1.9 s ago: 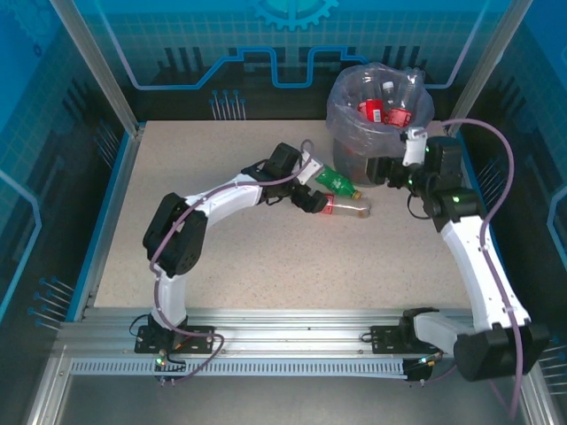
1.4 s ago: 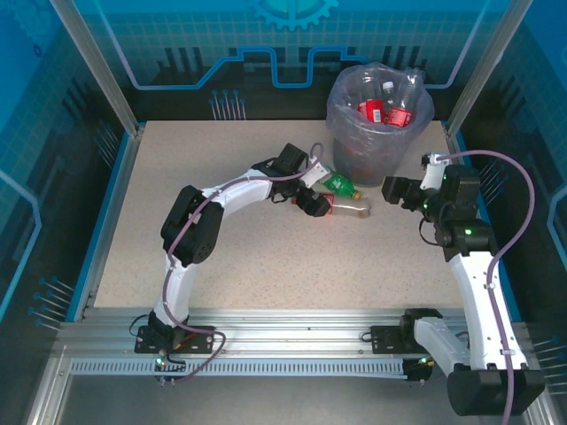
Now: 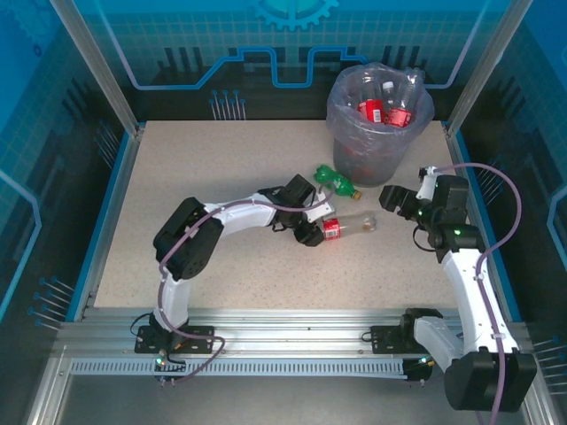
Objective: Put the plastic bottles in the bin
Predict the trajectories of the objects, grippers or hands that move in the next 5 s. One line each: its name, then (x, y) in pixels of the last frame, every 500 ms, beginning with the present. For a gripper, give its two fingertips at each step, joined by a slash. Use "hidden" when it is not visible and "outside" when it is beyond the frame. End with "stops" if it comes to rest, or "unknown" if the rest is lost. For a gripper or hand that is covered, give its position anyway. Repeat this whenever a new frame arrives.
clear bottle with red label: (342, 227) (336, 215) (330, 204) (330, 197) (347, 167) (384, 90) (388, 88) (388, 90) (389, 89) (394, 86) (400, 86)
robot's left gripper: (314, 228)/(320, 239) (304, 224)/(314, 232) (307, 219)/(317, 223) (310, 220)/(320, 224) (299, 207)/(322, 217) (273, 217)/(298, 222) (271, 217)/(296, 222) (270, 218)/(295, 223) (270, 220)/(295, 225) (271, 224)/(296, 228) (271, 225)/(297, 229)
robot's right gripper: (385, 191)/(409, 199) (370, 193)/(391, 205) (333, 195)/(350, 204) (326, 183)/(336, 189) (339, 153)/(350, 155) (382, 64)/(401, 60) (394, 55)/(412, 53) (385, 64)/(401, 63) (379, 67)/(402, 67) (380, 61)/(411, 60) (394, 68)/(418, 68)

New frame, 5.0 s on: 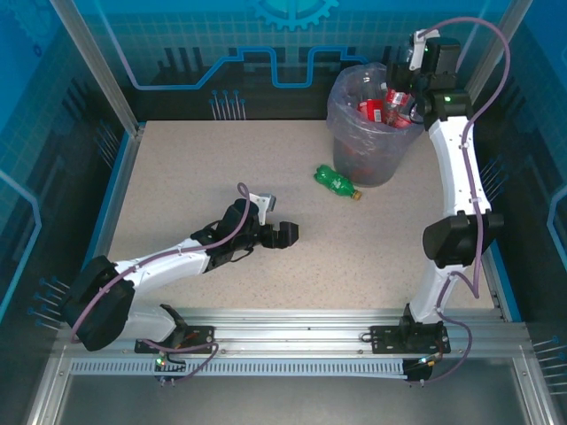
clear bottle with red label: (400, 86) (402, 85) (401, 83) (401, 84) (401, 85) (401, 85) (401, 85) (401, 85) (401, 85) (401, 85) (413, 91)
green plastic bottle: (337, 182) (337, 182) (337, 182) (337, 182) (337, 182) hidden hidden hidden hidden (338, 97) (353, 84)
robot's left gripper: (271, 225)/(297, 229) (275, 226)/(300, 230) (280, 221)/(306, 224) (276, 213)/(301, 212) (257, 216)/(283, 213) (240, 218)/(265, 213) (238, 220)/(263, 214) (238, 220)/(263, 214) (239, 220)/(263, 214) (242, 223)/(266, 217) (240, 217)/(264, 212)
robot's right gripper: (394, 69)/(418, 68) (403, 71)/(423, 73) (397, 70)/(419, 72) (357, 138)/(382, 129) (307, 196)/(327, 173) (311, 192)/(328, 168) (320, 189)/(337, 166) (325, 185)/(336, 171) (314, 173)/(327, 160) (315, 110)/(334, 97) (351, 68)/(372, 65)

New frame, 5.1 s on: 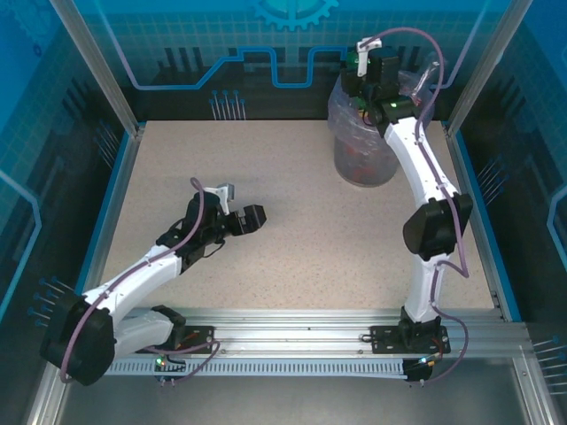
green plastic bottle: (356, 81) (357, 94) (358, 100) stops
robot's left gripper: (239, 217)/(263, 212) (236, 221)/(260, 216) (236, 222)/(260, 217) (237, 223)/(261, 218) (238, 225)/(262, 219) (238, 223)/(263, 218) (238, 225)/(262, 220) (239, 226)/(263, 220) (234, 217)/(261, 214) (170, 202)/(202, 196) (166, 211)/(197, 206)
robot's right gripper: (348, 72)/(368, 69) (348, 82)/(367, 80) (340, 88)/(371, 83) (364, 57)/(401, 52) (405, 67)/(439, 70) (413, 37)/(445, 45) (393, 37)/(426, 42) (393, 58)/(423, 65) (394, 46)/(431, 50) (372, 168)/(407, 163) (363, 208)/(393, 201)

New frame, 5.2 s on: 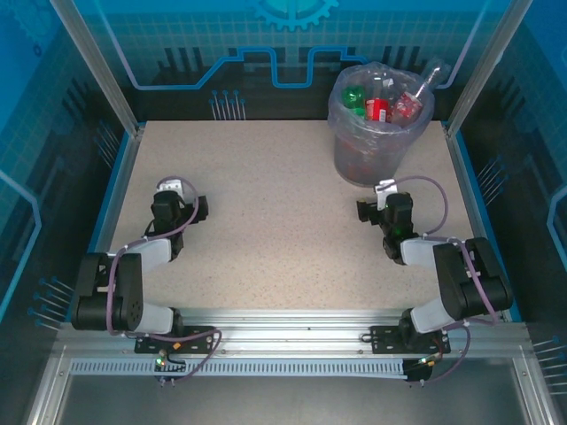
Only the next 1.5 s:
robot's left gripper: (169, 203)/(199, 199) (176, 198)/(205, 195) (188, 197)/(216, 197) (188, 194)/(216, 195)

